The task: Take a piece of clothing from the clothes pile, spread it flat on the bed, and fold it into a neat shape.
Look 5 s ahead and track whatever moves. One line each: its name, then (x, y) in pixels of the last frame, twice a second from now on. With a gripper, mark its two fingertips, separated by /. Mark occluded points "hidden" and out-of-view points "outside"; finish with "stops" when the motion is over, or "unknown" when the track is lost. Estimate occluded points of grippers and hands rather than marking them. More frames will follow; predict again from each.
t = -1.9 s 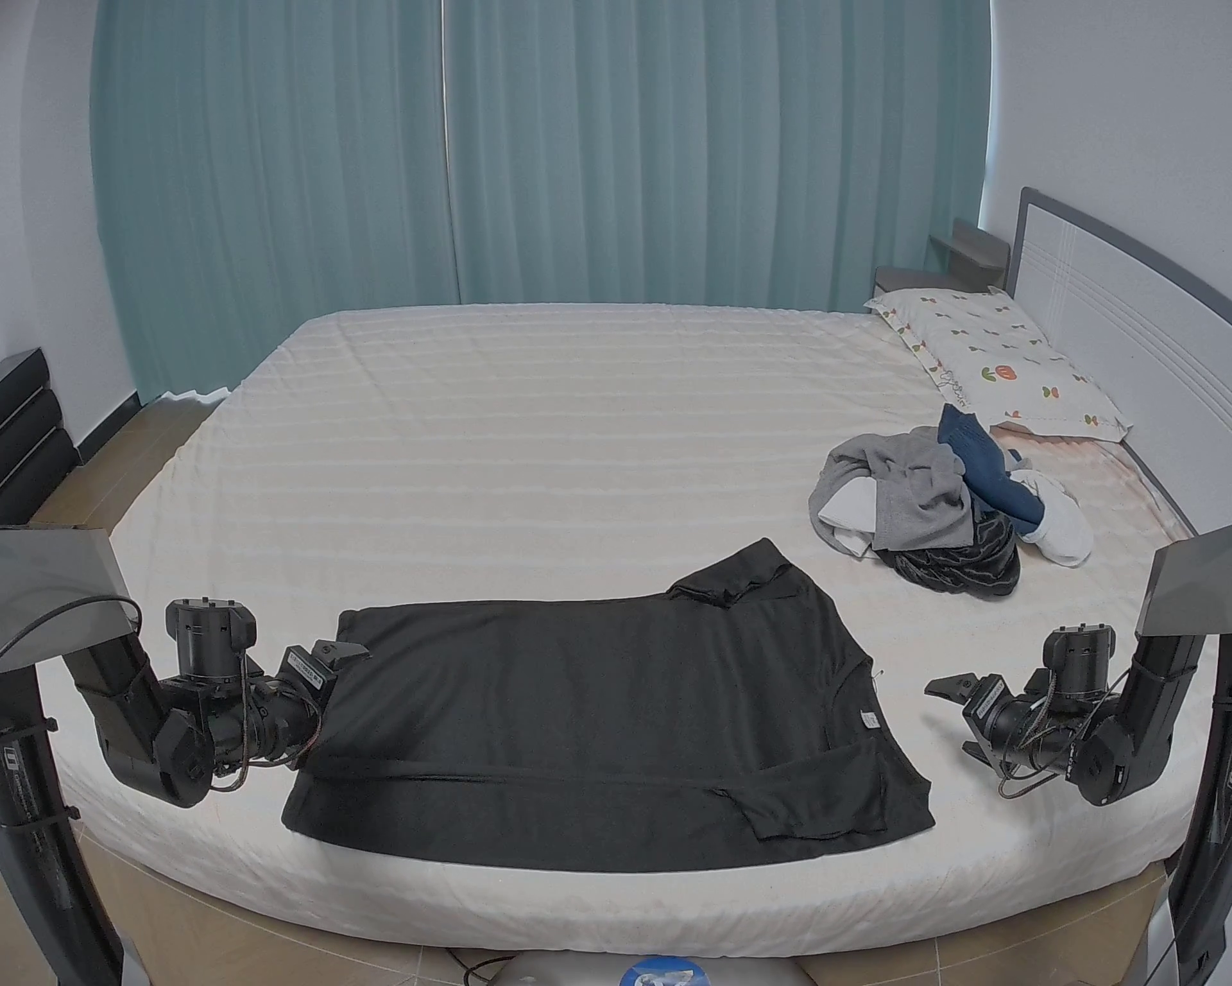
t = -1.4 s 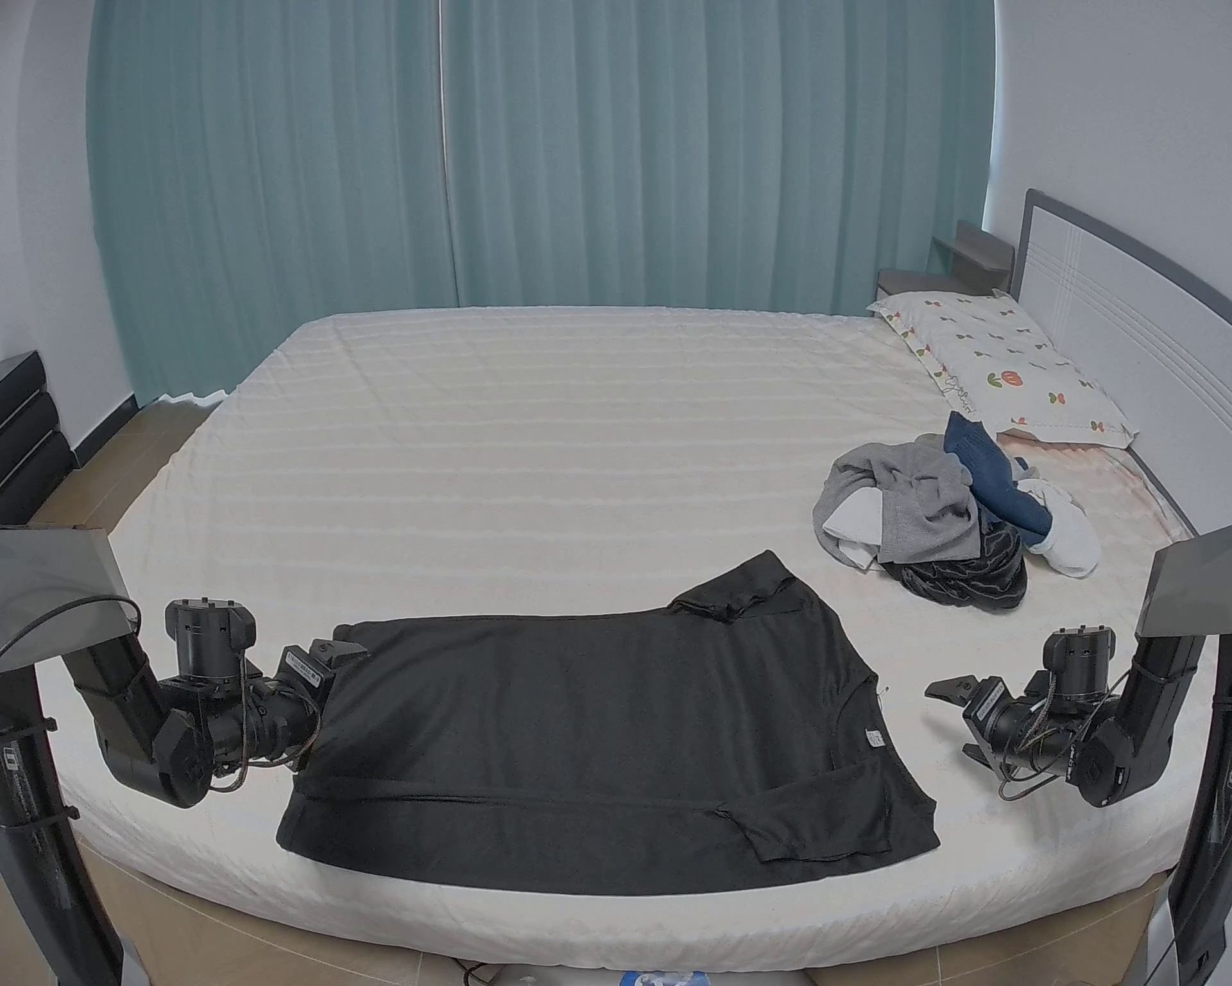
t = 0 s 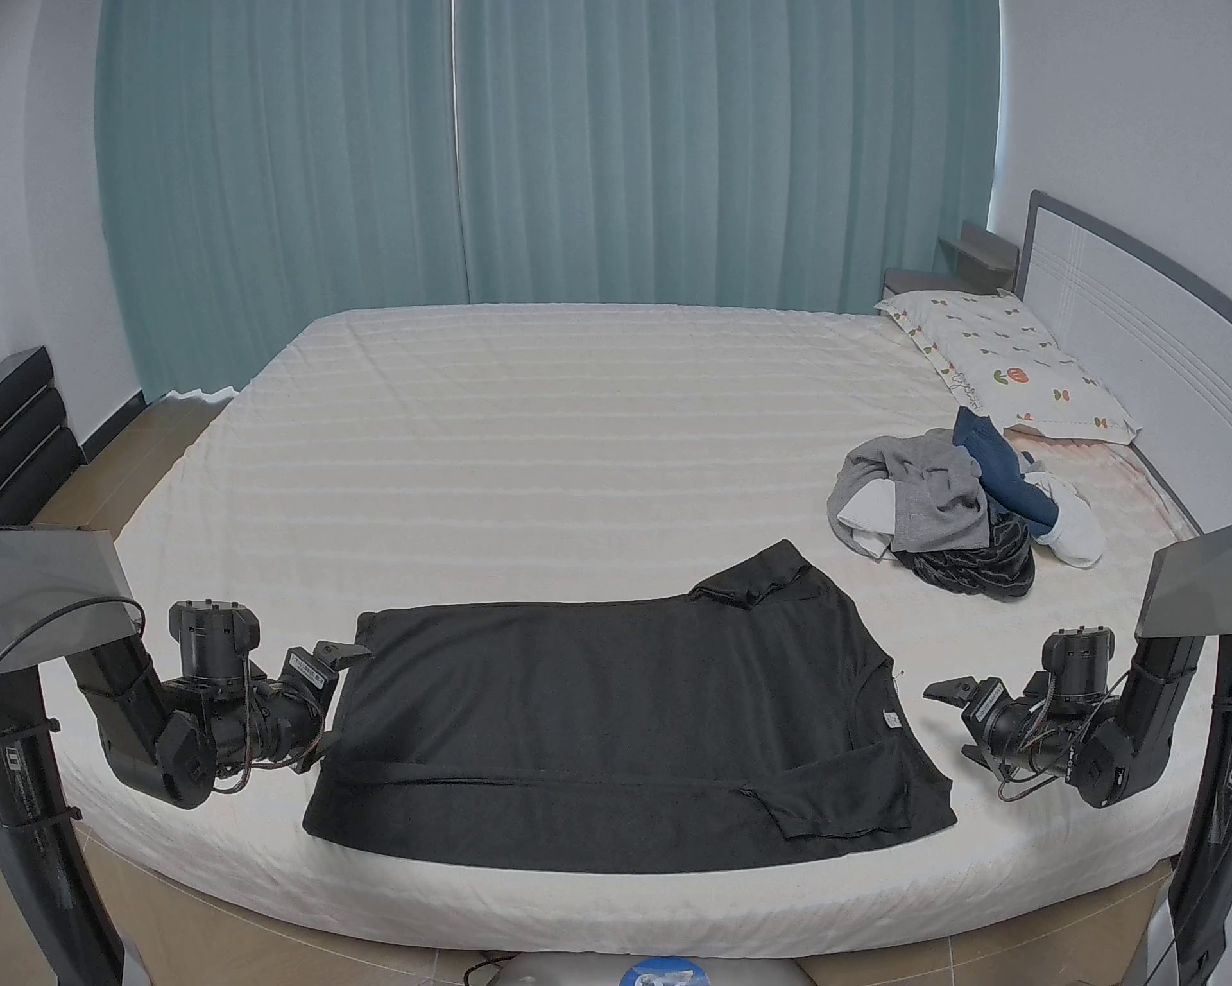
black shirt: (641, 726) (649, 725) (654, 733) (657, 746) stops
robot's left gripper: (340, 730)/(367, 653) (340, 729)/(367, 653) (340, 729)/(367, 653) (344, 712)/(372, 636) (338, 646)/(377, 581) (355, 634)/(404, 584) (368, 651)/(420, 606) (372, 654)/(418, 614) (386, 638)/(389, 636) stops
robot's right gripper: (932, 684)/(967, 740) (930, 684)/(965, 740) (929, 684)/(965, 740) (925, 686)/(961, 741) (922, 690)/(959, 745) (916, 702)/(954, 756) (908, 710)/(947, 763) (907, 712)/(946, 765) (902, 696)/(941, 748) (885, 623)/(933, 669) (852, 572)/(902, 610)

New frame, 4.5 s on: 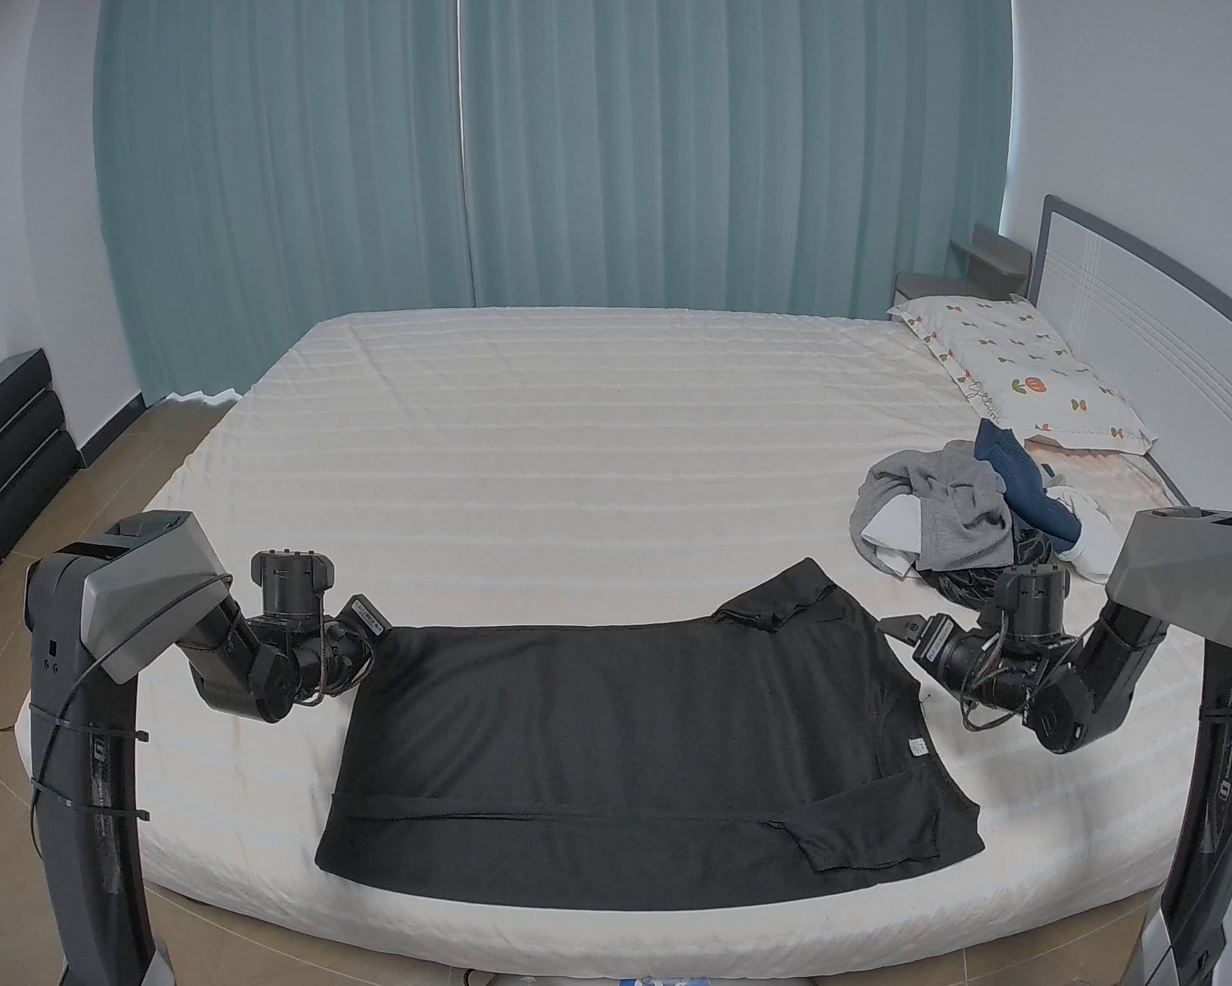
robot's left gripper: (380, 634)/(383, 631) (379, 643)/(381, 640) (377, 648)/(379, 644) (374, 645)/(377, 642) (364, 633)/(367, 630) (350, 620)/(353, 616) (348, 616)/(351, 612) (346, 613)/(348, 610) (348, 617)/(350, 614) (351, 616)/(354, 612) (349, 627)/(351, 624)
robot's right gripper: (884, 617)/(932, 662) (850, 571)/(900, 609) (838, 578)/(883, 611) (864, 591)/(866, 593) (884, 560)/(886, 562) (895, 564)/(898, 566) (895, 556)/(897, 559) (897, 566)/(900, 569) (907, 567)/(909, 569) (899, 582)/(902, 584) (913, 606)/(915, 608)

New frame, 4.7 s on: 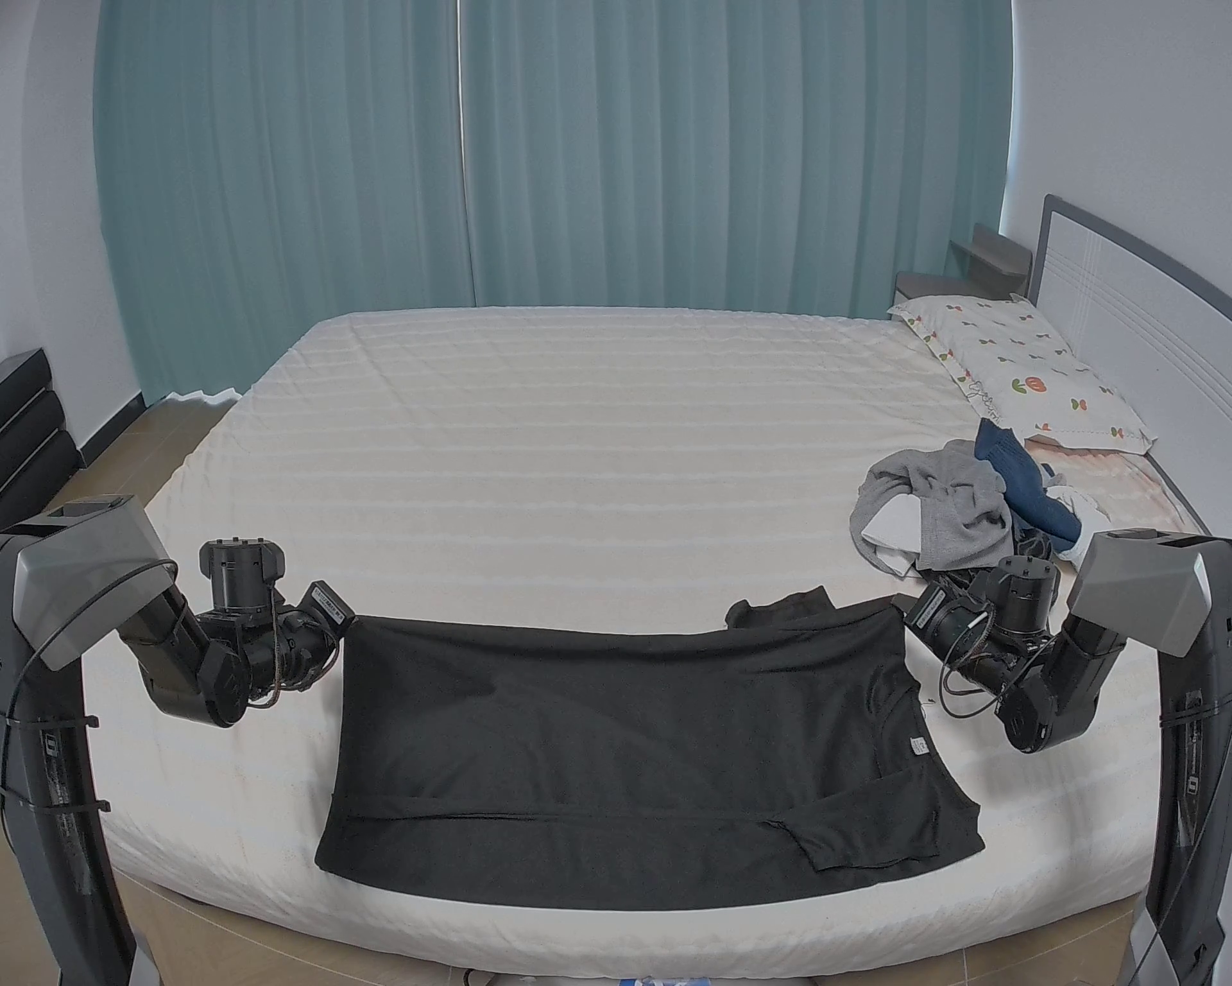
black shirt: (649, 757) (651, 769) (654, 780) (656, 791) (656, 796) stops
robot's left gripper: (351, 621)/(354, 618) (347, 638)/(350, 634) (342, 671)/(345, 668) (334, 706)/(337, 703) (331, 708)/(333, 705) (323, 728)/(326, 726) (327, 754)/(330, 752) (300, 771)/(355, 729) (317, 723)/(364, 672) (341, 732)/(388, 693) (346, 709)/(349, 706)
robot's right gripper: (901, 591)/(903, 594) (917, 618)/(919, 621) (922, 666)/(924, 668) (927, 728)/(929, 730) (940, 711)/(942, 713) (945, 749)/(948, 750) (938, 775)/(941, 776) (921, 750)/(964, 775) (935, 699)/(974, 739) (933, 698)/(969, 741) (931, 688)/(966, 731)

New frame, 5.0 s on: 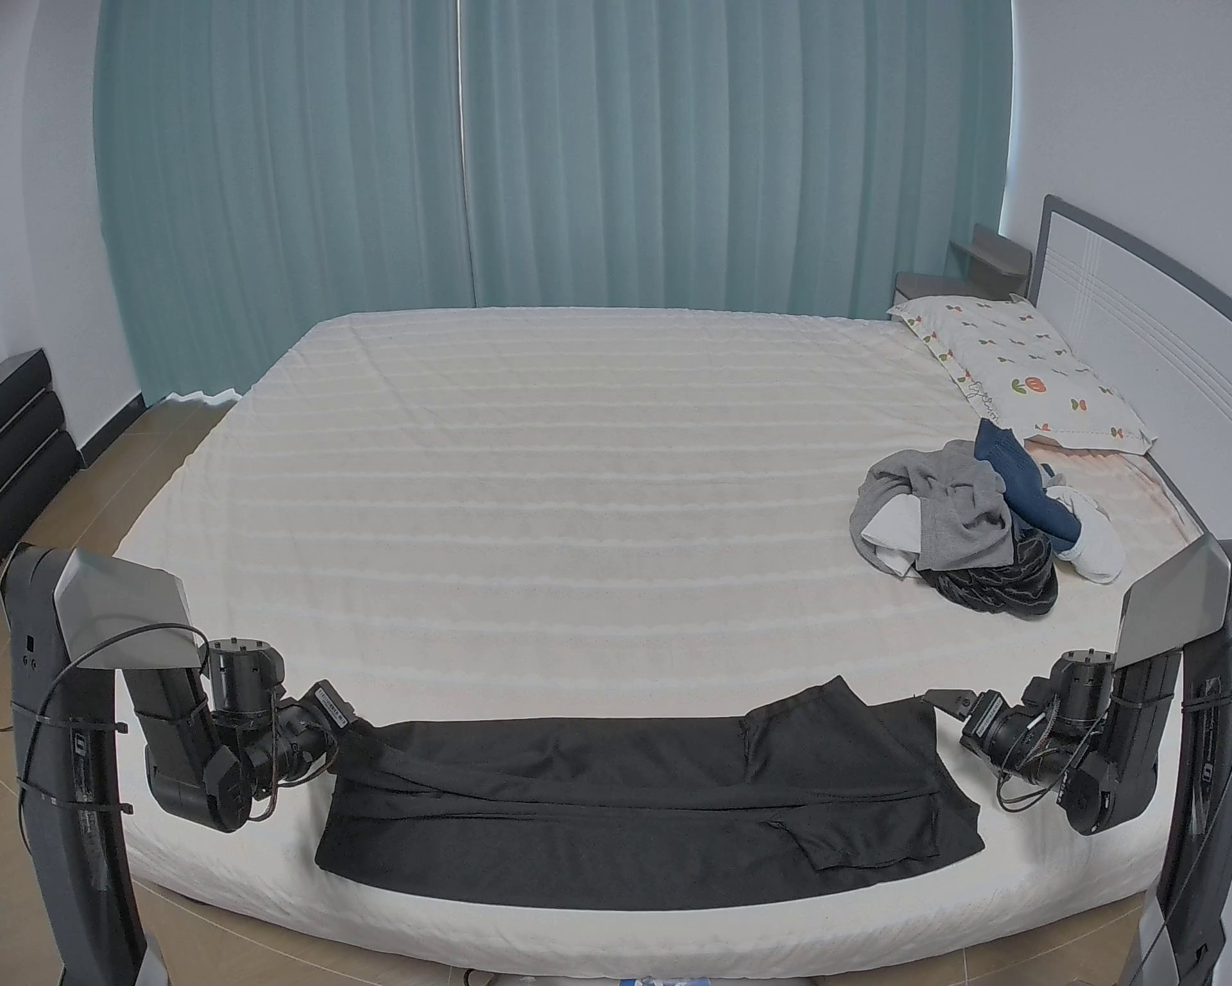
robot's left gripper: (346, 709)/(349, 706) (334, 717)/(336, 714) (334, 723)/(337, 720) (333, 719)/(335, 716) (335, 731)/(338, 729) (317, 754)/(363, 707) stops
robot's right gripper: (931, 688)/(966, 731) (926, 681)/(959, 726) (912, 677)/(945, 720) (926, 683)/(928, 686) (920, 662)/(951, 702) (884, 682)/(925, 720) (854, 695)/(899, 722) (879, 723)/(881, 724) (901, 731)/(903, 732) (921, 733)/(923, 735) (921, 752)/(923, 754)

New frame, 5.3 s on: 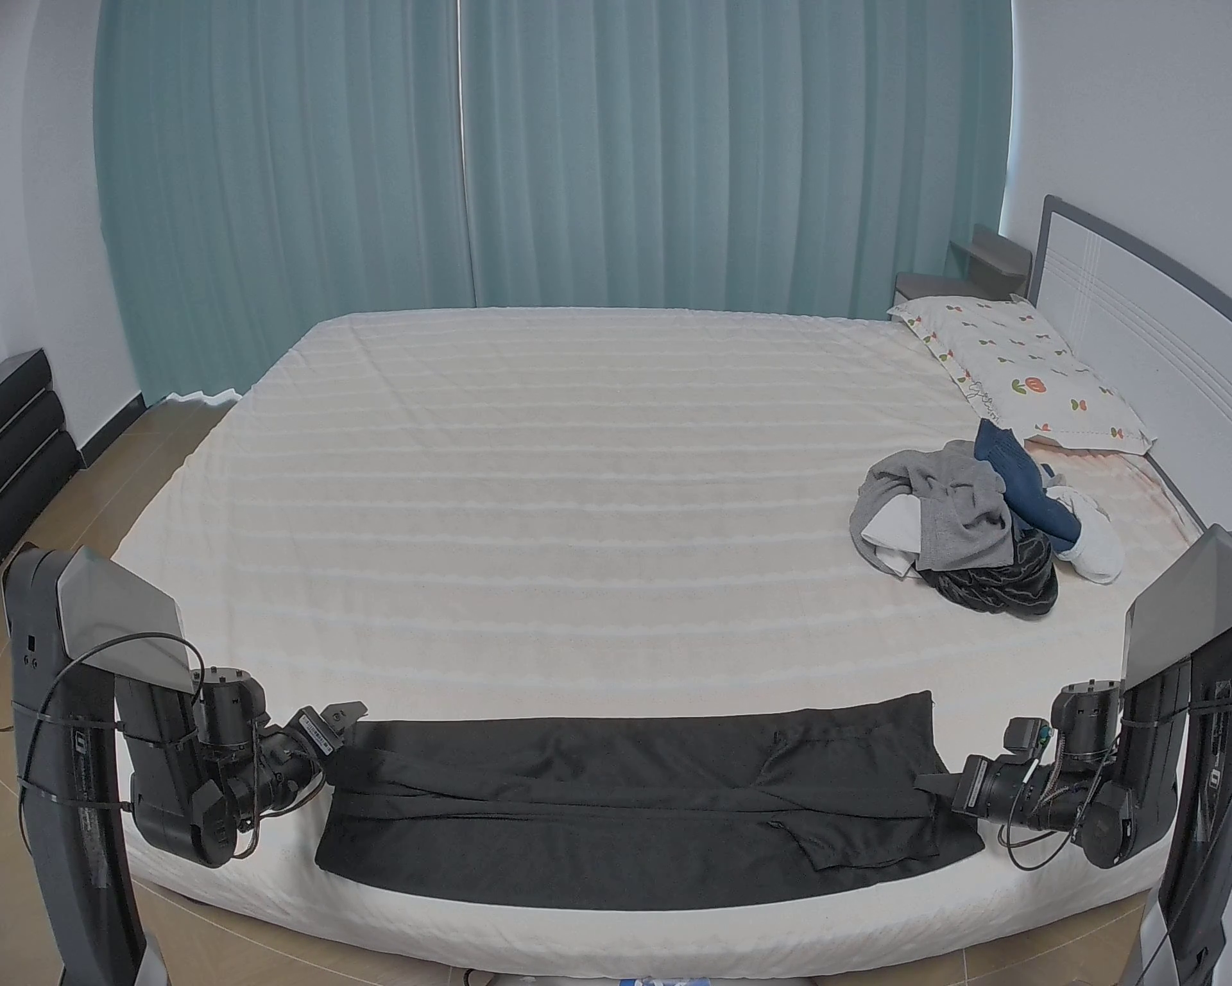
robot's left gripper: (315, 755)/(361, 707) (314, 758)/(361, 710) (305, 762)/(352, 713) (313, 797)/(373, 756) (325, 792)/(382, 746) (334, 789)/(371, 761) (343, 757)/(347, 754) (344, 745)/(347, 742) stops
robot's right gripper: (920, 773)/(923, 774) (901, 763)/(944, 775) (902, 714)/(949, 742) (888, 729)/(934, 774) (879, 745)/(926, 791) (878, 750)/(927, 794) (870, 752)/(920, 796) (872, 745)/(924, 790) (881, 756)/(939, 801) (838, 760)/(892, 816) (843, 757)/(895, 814)

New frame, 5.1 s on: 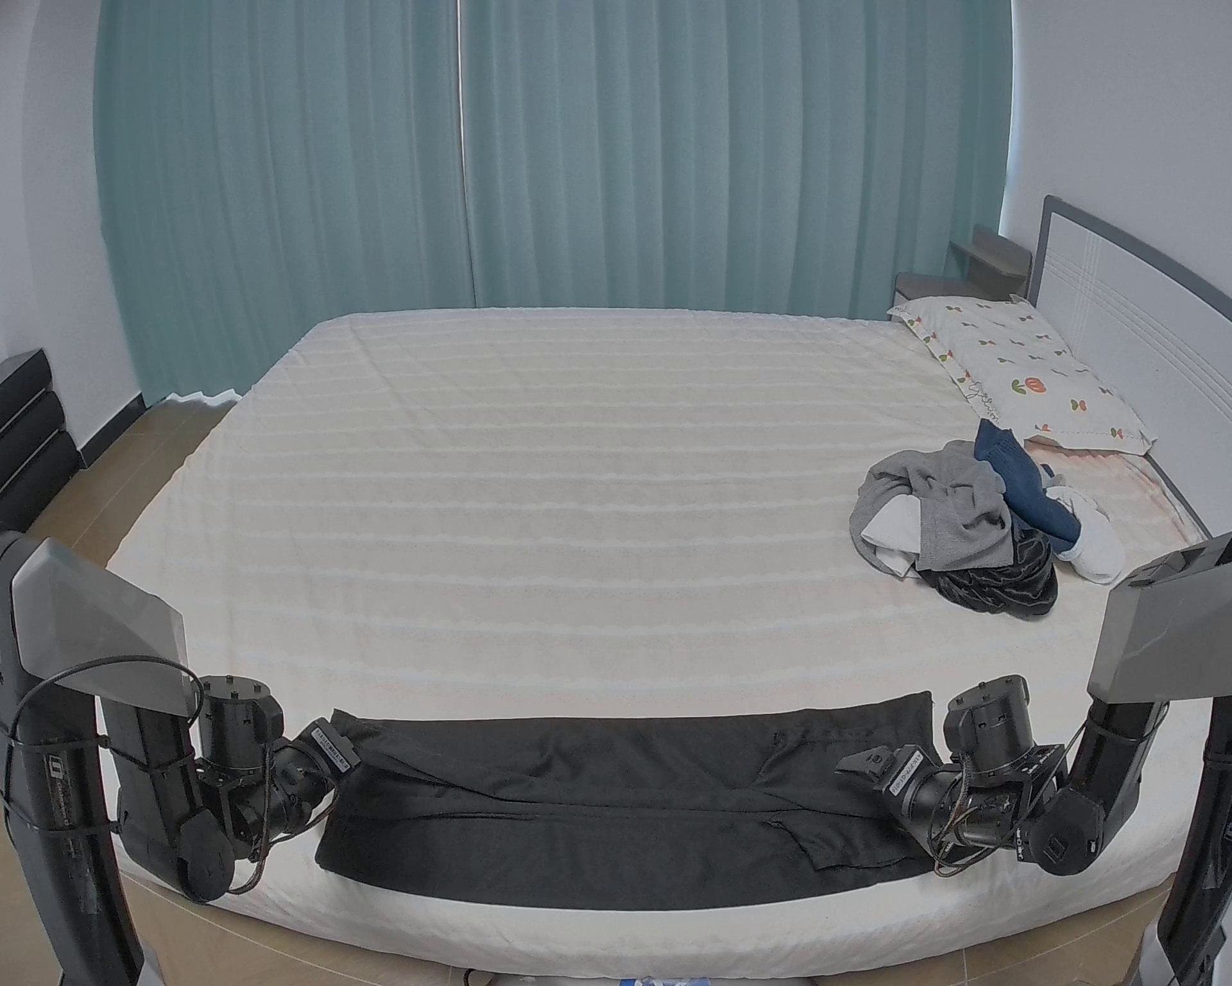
robot's left gripper: (345, 745)/(348, 742) (346, 740)/(349, 737) (351, 700)/(353, 697) (335, 662)/(338, 658) (336, 741)/(340, 739) (342, 782)/(346, 780) (306, 795)/(371, 764) (307, 717)/(363, 673) (328, 718)/(379, 674) (351, 714)/(354, 712) (340, 714)/(342, 711)
robot's right gripper: (845, 757)/(897, 814) (879, 785)/(882, 788) (882, 707)/(885, 711) (902, 613)/(904, 616) (900, 732)/(903, 734) (893, 774)/(896, 776) (878, 732)/(937, 769) (908, 679)/(957, 726) (918, 666)/(958, 717) (922, 655)/(960, 707) (907, 650)/(944, 700)

